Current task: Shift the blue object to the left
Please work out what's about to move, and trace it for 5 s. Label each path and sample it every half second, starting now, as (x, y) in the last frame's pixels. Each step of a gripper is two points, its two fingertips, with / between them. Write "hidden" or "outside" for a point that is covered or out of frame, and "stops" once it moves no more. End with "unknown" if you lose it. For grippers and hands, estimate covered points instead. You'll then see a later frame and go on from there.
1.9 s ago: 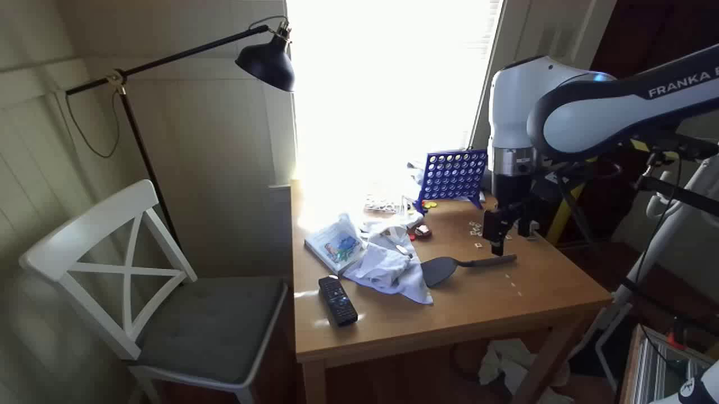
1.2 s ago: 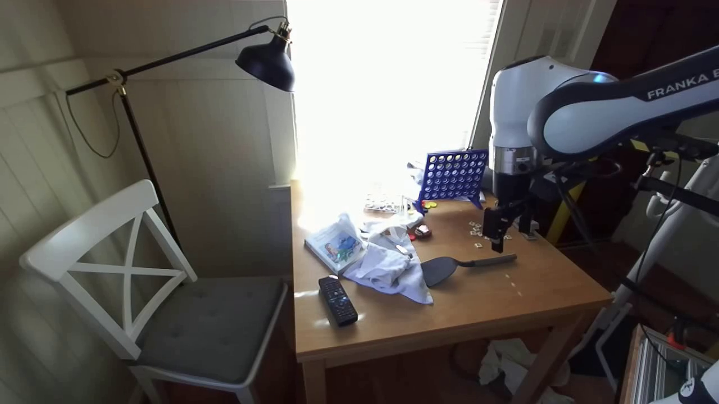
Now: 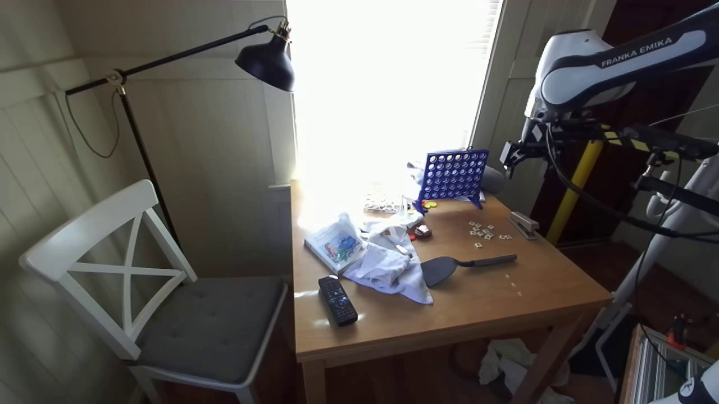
gripper: (541, 175)/(510, 177) (538, 167)/(505, 165) (537, 155)/(508, 151) (535, 154)/(506, 150) (508, 161)/(487, 154) (491, 148)/(475, 138) (486, 140)/(472, 127) (479, 143)/(467, 129) (475, 158)/(463, 145) (476, 166)/(464, 154) (476, 165)/(466, 155)

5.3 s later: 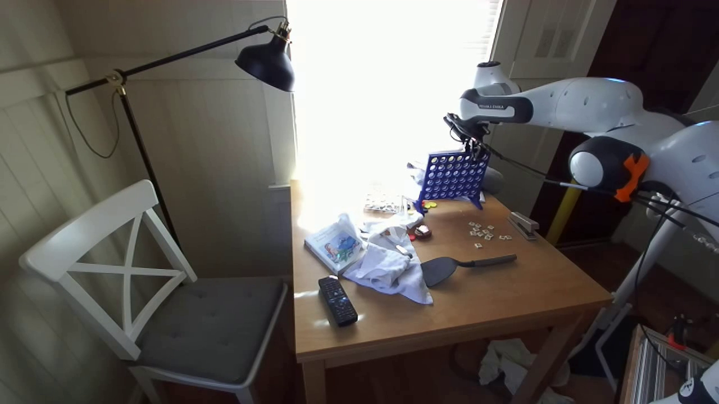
blue Connect Four grid: (454, 178) (455, 176) (451, 163) (447, 149) (418, 169) (413, 186) (410, 191) (388, 208) (378, 220) stops
gripper: (474, 164)/(467, 156) (471, 160)/(468, 157) (477, 129)/(474, 127) (469, 117)/(465, 116) (429, 135)/(423, 134) (422, 143)/(416, 143) (412, 152)/(406, 152) (383, 167)/(377, 168) (373, 180)/(367, 181) (378, 181)/(372, 181) (381, 178)/(375, 179)

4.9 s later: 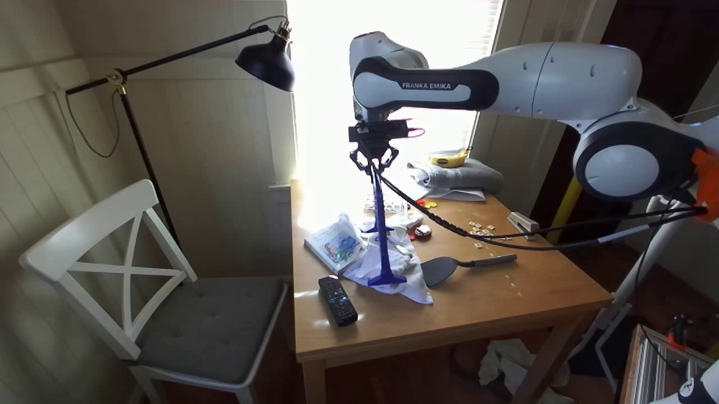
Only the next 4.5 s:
blue Connect Four grid: (381, 222) (369, 224) (370, 222) (397, 225) (414, 235) (415, 237) (401, 249) (378, 262) (380, 260) (384, 257)
gripper: (380, 181)/(374, 182) (368, 181)/(362, 181) (377, 180)/(370, 180) (402, 181)/(396, 181) (418, 197)/(412, 197) (418, 198)/(412, 198) (402, 209)/(396, 209) (376, 221)/(370, 222) (373, 223)/(367, 223) (380, 219)/(373, 219)

